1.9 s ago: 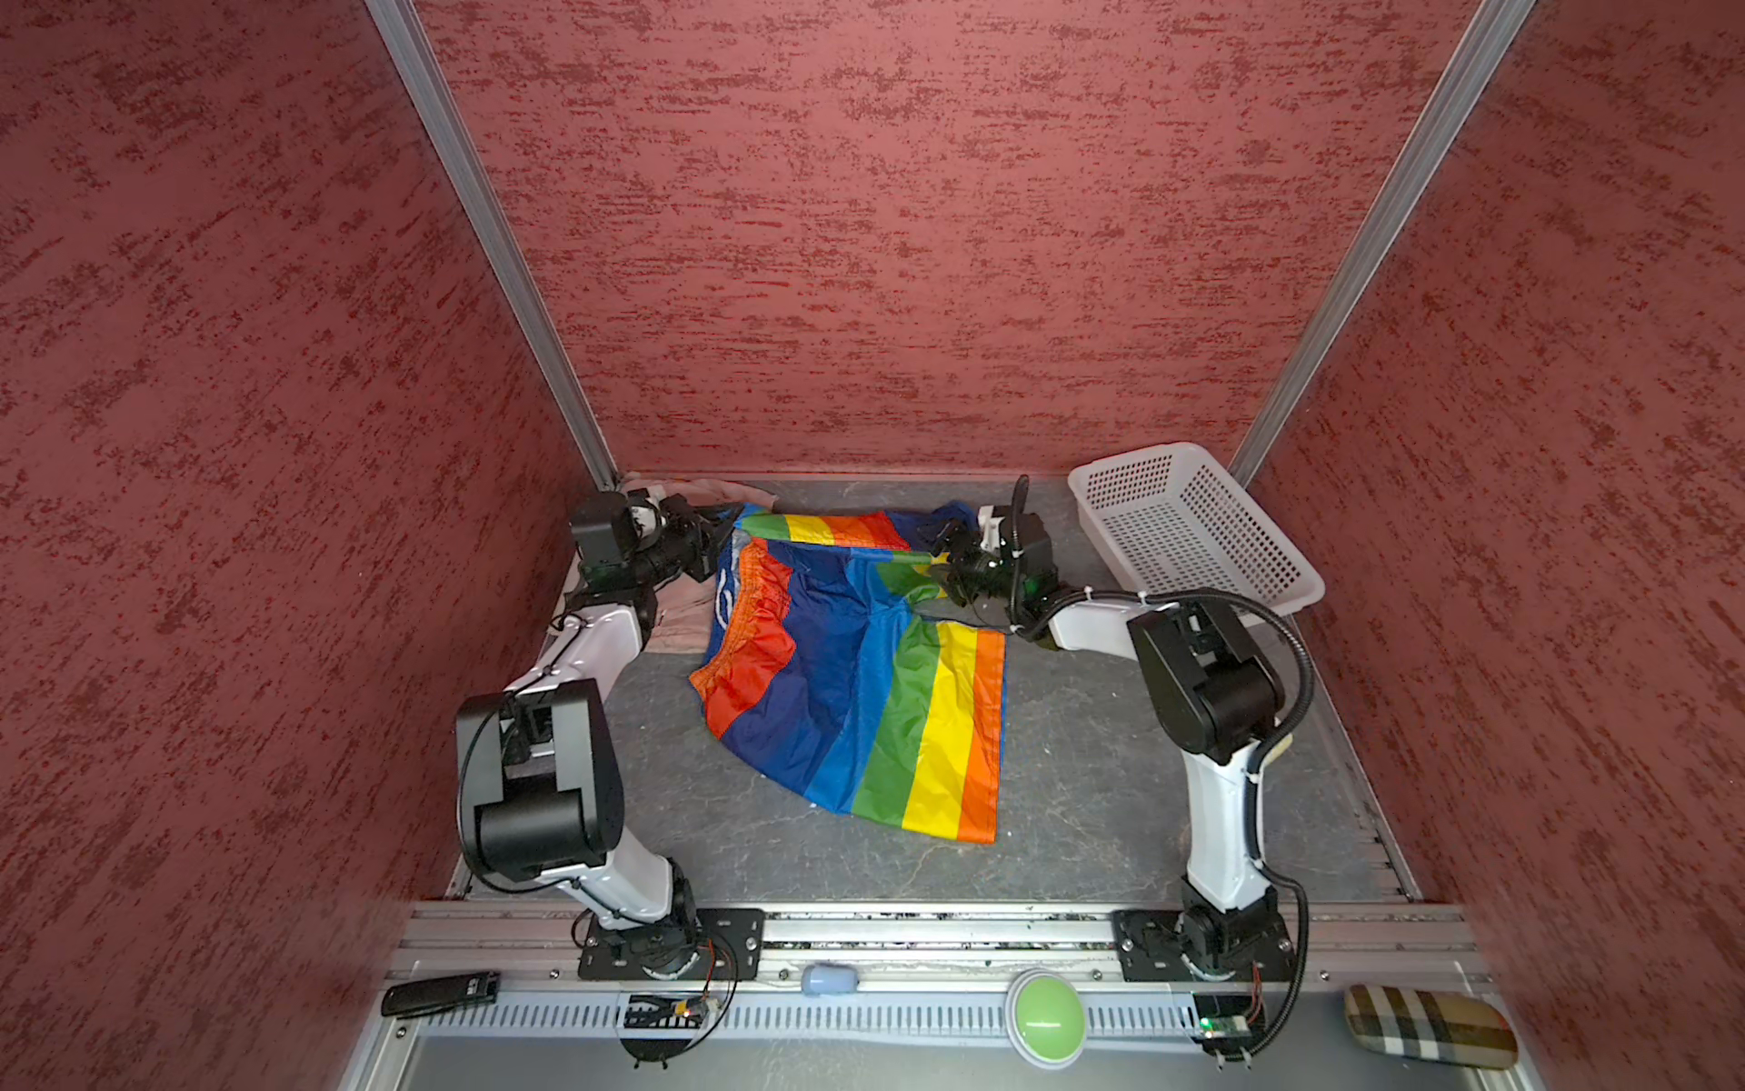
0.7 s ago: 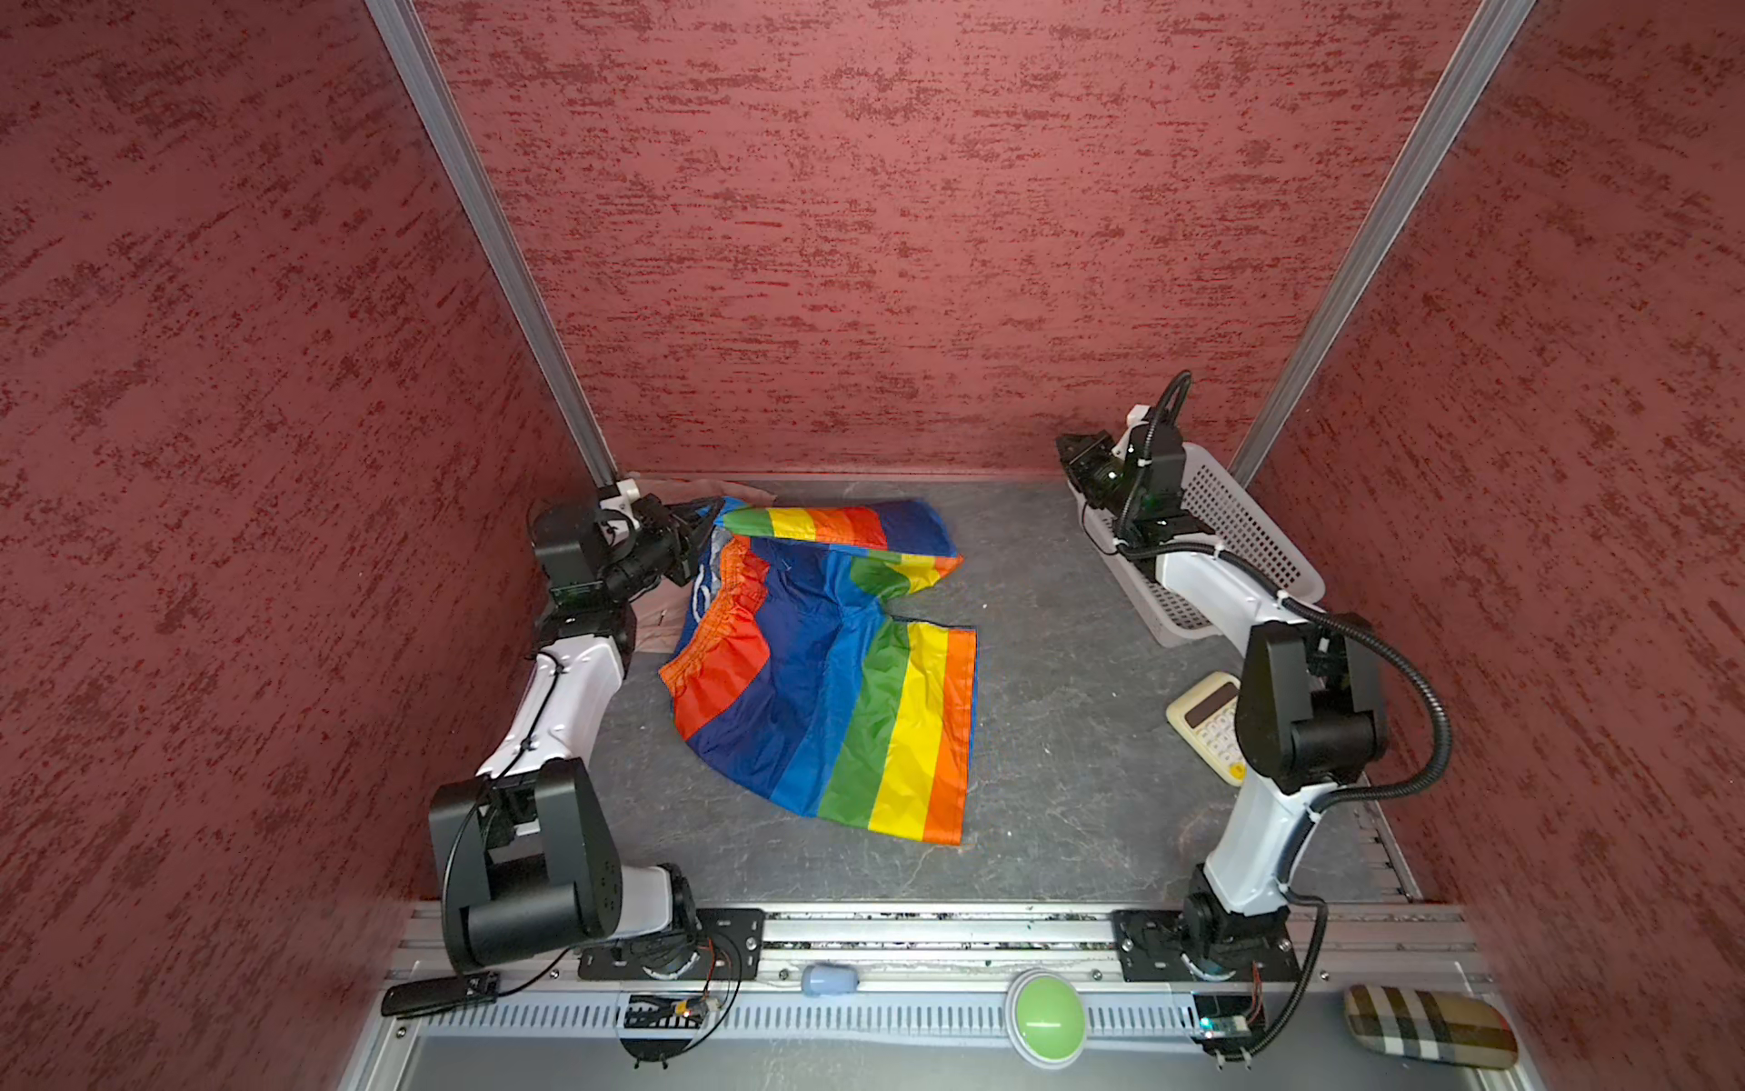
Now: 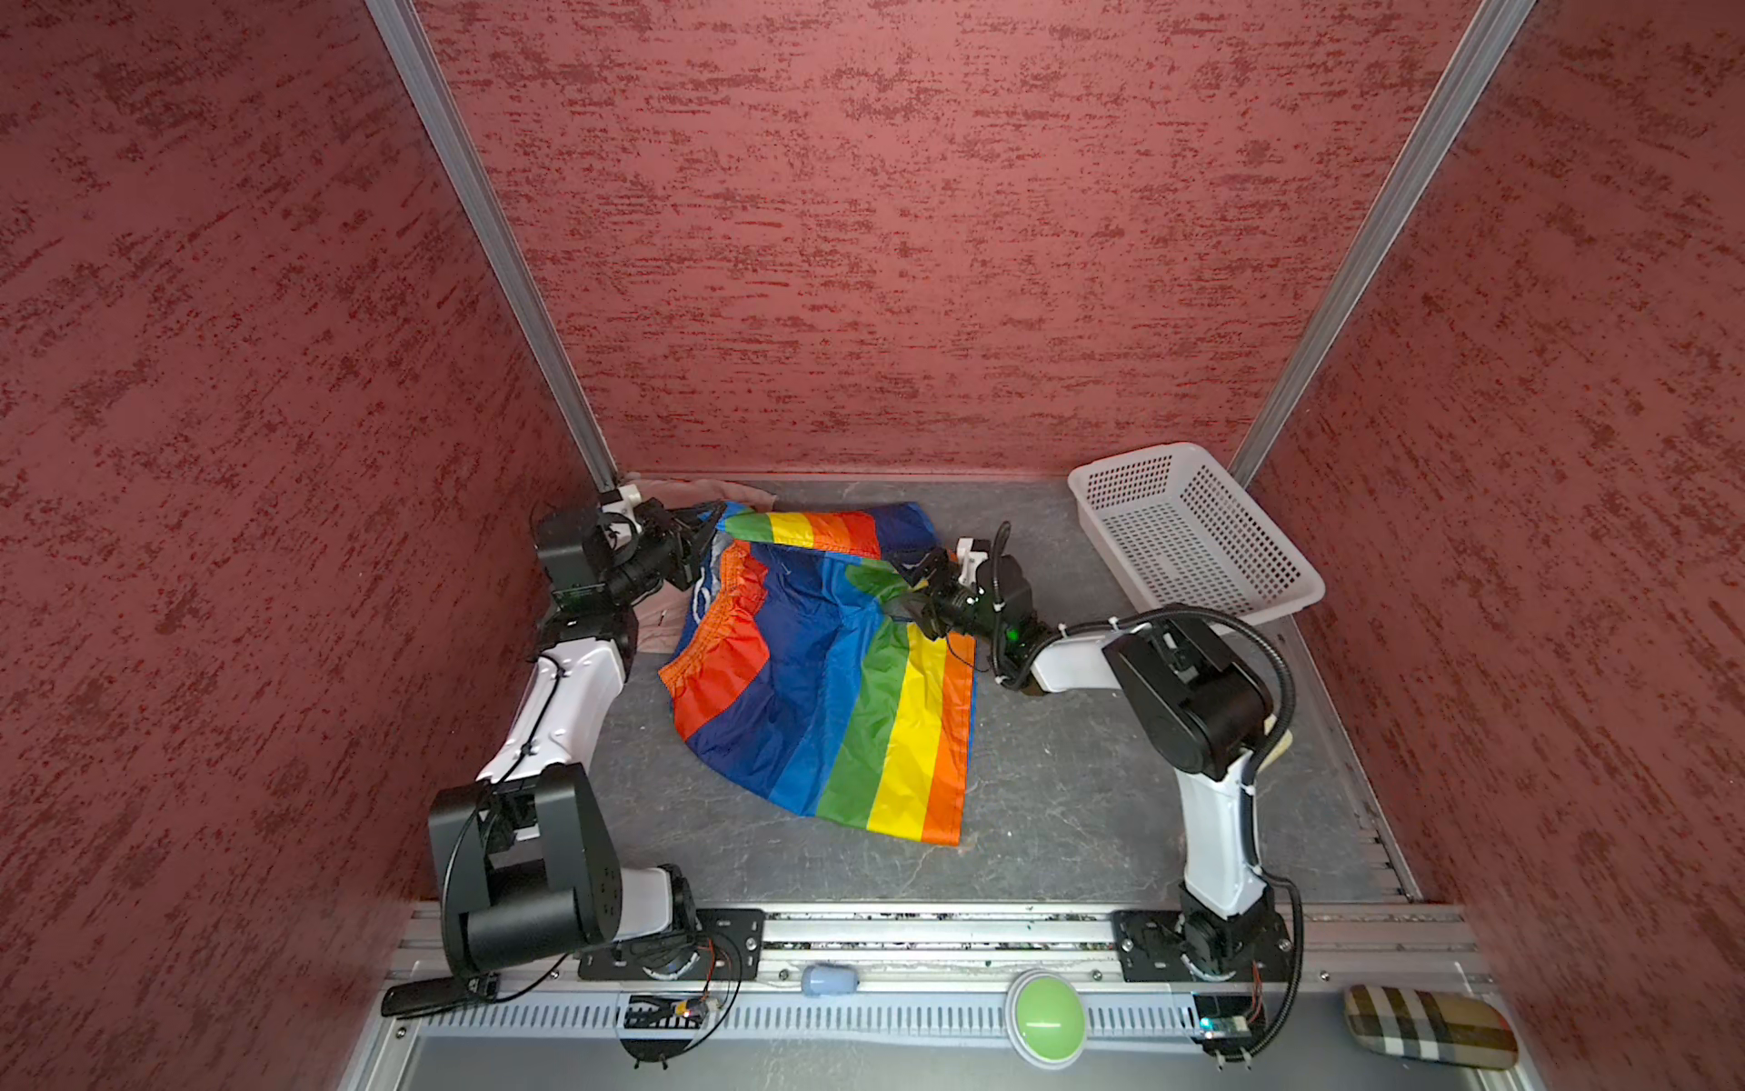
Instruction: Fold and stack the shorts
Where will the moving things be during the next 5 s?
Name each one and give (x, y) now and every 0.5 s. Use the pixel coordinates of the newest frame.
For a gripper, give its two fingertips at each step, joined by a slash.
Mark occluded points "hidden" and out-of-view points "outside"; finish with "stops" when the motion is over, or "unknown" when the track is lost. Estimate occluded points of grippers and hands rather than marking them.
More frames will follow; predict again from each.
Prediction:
rainbow striped shorts: (826, 663) (826, 663) (826, 663) (867, 556) (930, 456) (930, 545) (906, 655) (908, 675) (910, 699) (919, 666) (922, 652)
robot's left gripper: (724, 507)/(724, 505) (725, 506)/(725, 504) (724, 507)/(724, 505) (712, 423)/(712, 421) (715, 327)/(715, 325) (736, 367)/(736, 365) (786, 524)/(786, 522) (774, 538)/(774, 536) (779, 639)/(784, 615) (783, 663)/(774, 602) (782, 670)/(767, 625)
robot's right gripper: (896, 549)/(906, 591) (900, 525)/(896, 557) (946, 532)/(945, 538) (1026, 393)/(1026, 394) (1276, 234)/(1276, 235) (1121, 234)/(1122, 235) (1026, 429)/(1027, 429) (1032, 558)/(1034, 559) (1013, 740)/(1014, 741) (1022, 641)/(1023, 642) (1025, 615)/(1025, 616)

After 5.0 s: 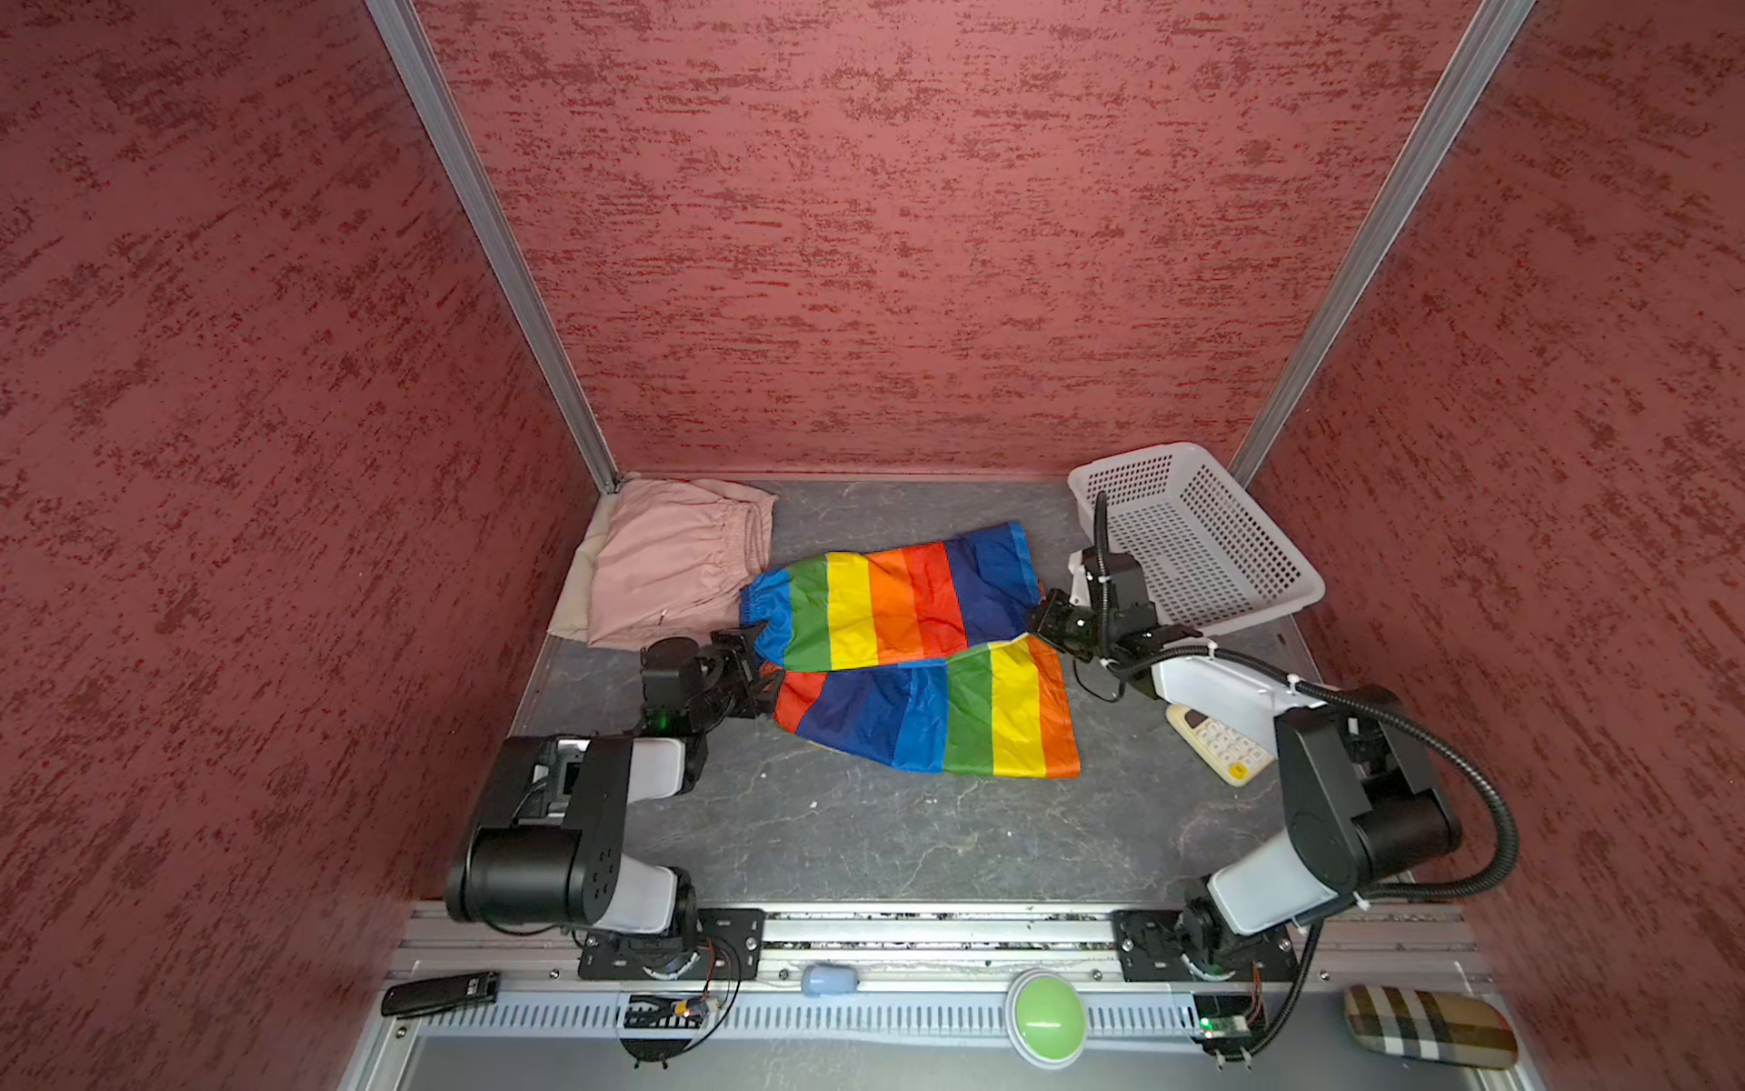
robot's left gripper: (782, 670)/(767, 625) (784, 644)/(784, 642) (769, 567)/(768, 565) (784, 707)/(784, 704) (801, 623)/(801, 621) (794, 662)/(794, 659) (799, 711)/(801, 701) (763, 631)/(786, 579) (852, 602)/(881, 555) (813, 611)/(838, 565) (849, 664)/(883, 621)
robot's right gripper: (1025, 615)/(1025, 616) (1023, 616)/(1024, 616) (1044, 581)/(1045, 582) (1038, 753)/(1040, 754) (1043, 582)/(1045, 583) (1064, 675)/(1065, 676) (1064, 739)/(1065, 740) (1049, 650)/(1098, 680) (965, 556)/(996, 589) (968, 561)/(993, 593) (1003, 553)/(1041, 574)

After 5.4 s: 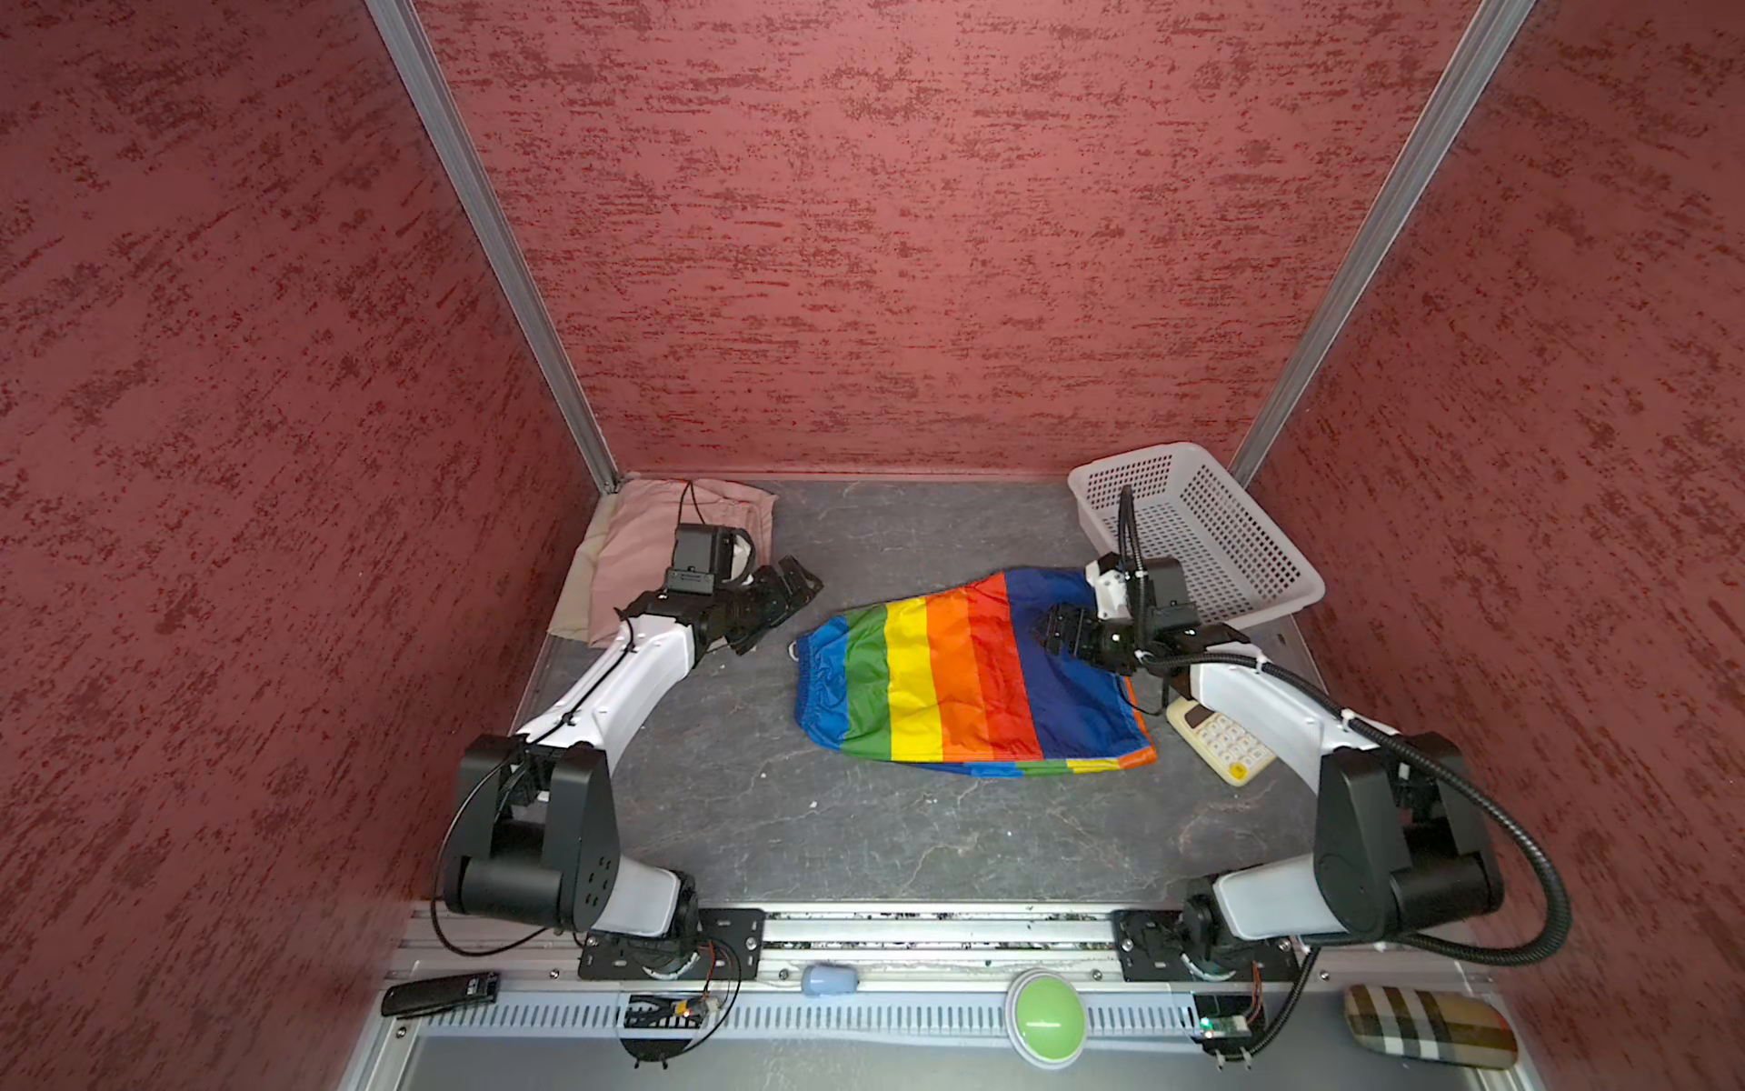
rainbow striped shorts: (973, 679) (973, 679) (973, 676) (952, 670) (925, 666) (922, 666) (928, 664) (943, 660) (930, 658) stops
robot's left gripper: (776, 623)/(822, 587) (797, 704)/(843, 682) (820, 693)/(824, 692) (788, 677)/(791, 676) (766, 638)/(769, 637) (740, 683)/(789, 659) (755, 696)/(808, 676) (787, 678)/(801, 674) (785, 663)/(791, 662) (772, 648)/(779, 648) (820, 635)/(827, 636)
robot's right gripper: (1030, 629)/(1079, 645) (1061, 647)/(1115, 669) (1061, 669)/(1113, 694) (1025, 668)/(1075, 691) (1042, 661)/(1095, 684) (1041, 666)/(1094, 688) (1045, 664)/(1096, 688) (1044, 655)/(1091, 679) (1008, 654)/(1053, 674) (963, 664)/(1010, 680) (950, 669)/(999, 683)

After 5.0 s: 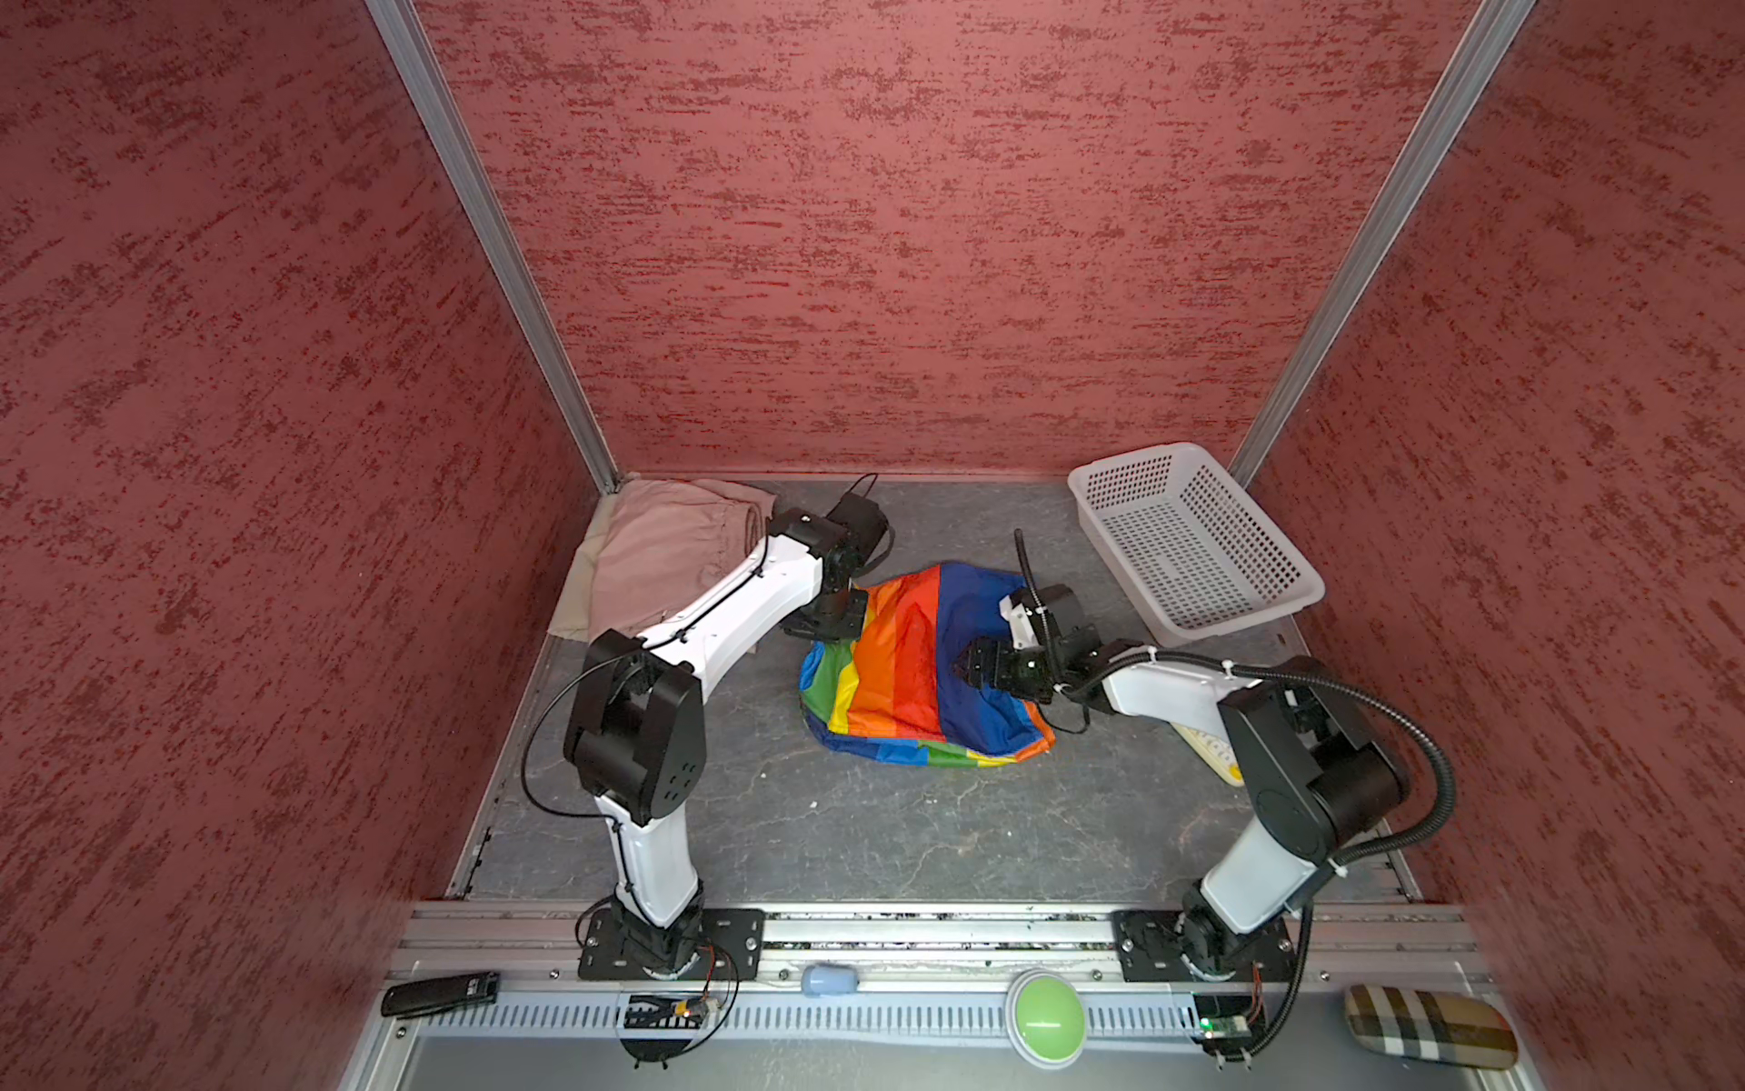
robot's left gripper: (820, 635)/(827, 636) (800, 629)/(808, 631) (804, 607)/(811, 608) (816, 622)/(823, 624) (798, 633)/(805, 633) (778, 615)/(786, 615) (788, 614)/(795, 613) stops
robot's right gripper: (950, 669)/(999, 683) (977, 675)/(1033, 686) (971, 664)/(1027, 674) (966, 659)/(1019, 672) (853, 712)/(890, 718) (841, 722)/(883, 729) (867, 589)/(902, 611) (845, 570)/(877, 598) (852, 583)/(889, 599) (830, 721)/(873, 726) (923, 625)/(970, 641)

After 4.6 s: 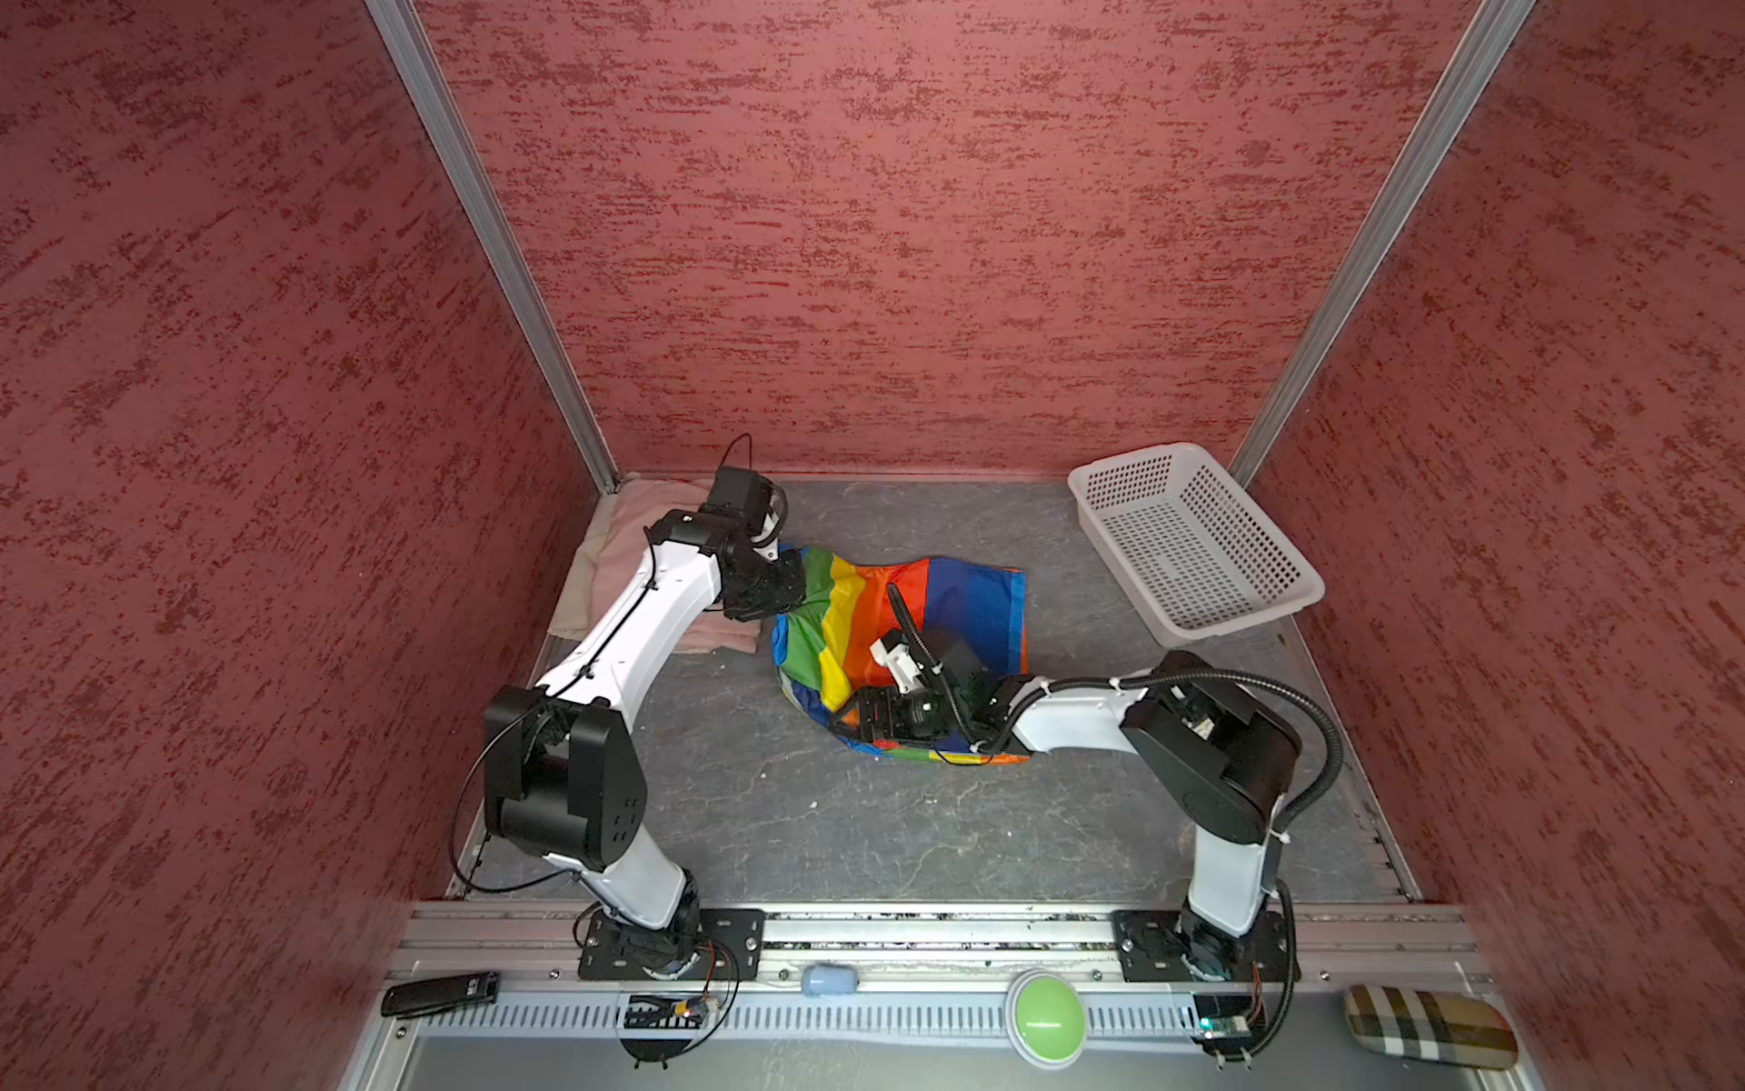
rainbow striped shorts: (903, 655) (913, 657) (925, 661) (943, 664) (960, 670) (967, 674) stops
robot's left gripper: (791, 604)/(798, 602) (799, 606)/(806, 604) (818, 601)/(825, 600) (871, 614)/(878, 614) (937, 617)/(944, 618) (964, 619)/(971, 618) (970, 616)/(976, 615) (976, 624)/(998, 618) (908, 534)/(961, 510) (908, 603)/(956, 574) (896, 606)/(942, 576)
robot's right gripper: (830, 723)/(873, 729) (956, 616)/(1004, 634) (984, 672)/(1038, 689) (977, 660)/(1027, 676) (963, 653)/(1011, 667) (948, 648)/(994, 662) (961, 661)/(1008, 678) (1004, 673)/(1053, 695) (1014, 659)/(1066, 676) (982, 669)/(1042, 676) (1014, 674)/(1074, 684)

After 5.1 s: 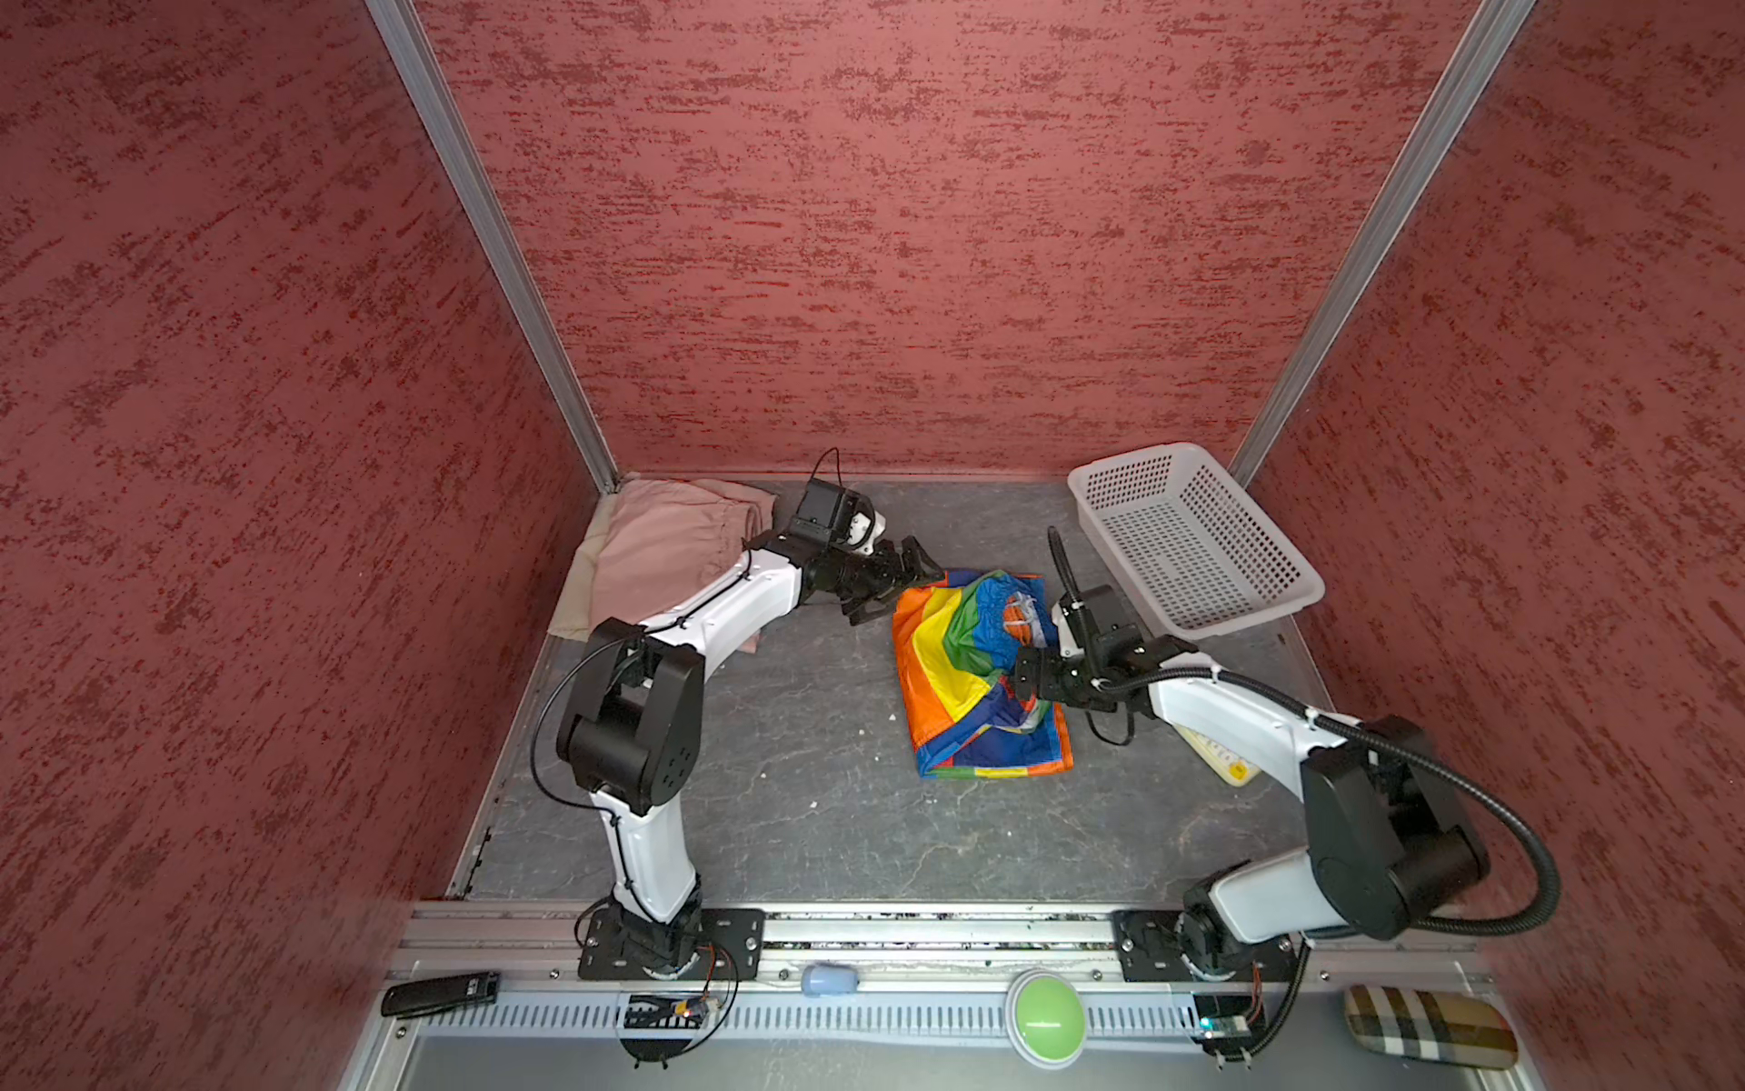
robot's left gripper: (897, 606)/(942, 576) (909, 595)/(948, 559) (901, 607)/(936, 568) (869, 604)/(904, 566) (907, 601)/(938, 560) (934, 657)/(951, 606) (947, 720)/(967, 666) (951, 735)/(973, 685) (959, 624)/(983, 578) (942, 619)/(971, 574) (927, 615)/(952, 598)
robot's right gripper: (1009, 679)/(1068, 689) (1008, 668)/(1030, 671) (1005, 627)/(1008, 627) (1014, 703)/(1018, 704) (998, 638)/(1055, 650) (973, 629)/(1022, 635) (1003, 633)/(1010, 634) (1053, 615)/(1055, 615) (1026, 565)/(1081, 576) (1001, 660)/(1050, 675) (995, 677)/(1044, 692)

